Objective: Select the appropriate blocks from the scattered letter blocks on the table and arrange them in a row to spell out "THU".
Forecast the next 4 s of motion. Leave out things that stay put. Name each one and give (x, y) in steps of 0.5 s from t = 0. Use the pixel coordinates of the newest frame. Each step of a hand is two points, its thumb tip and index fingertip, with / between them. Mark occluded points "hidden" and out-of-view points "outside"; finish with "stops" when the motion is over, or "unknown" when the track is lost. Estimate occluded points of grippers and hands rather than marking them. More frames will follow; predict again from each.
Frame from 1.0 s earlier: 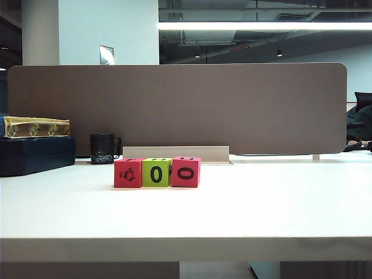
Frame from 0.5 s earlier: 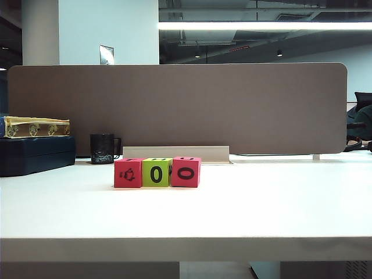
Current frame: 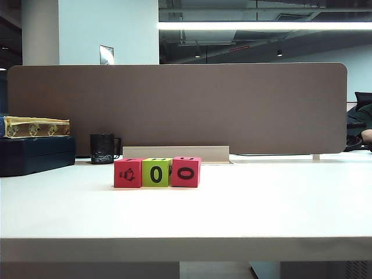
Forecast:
human hand: outside outside outside (366, 129)/(362, 130) (365, 115)/(361, 113) (364, 95)/(361, 91) (353, 88)/(348, 84) (352, 91)/(350, 86) (358, 92)/(358, 89)

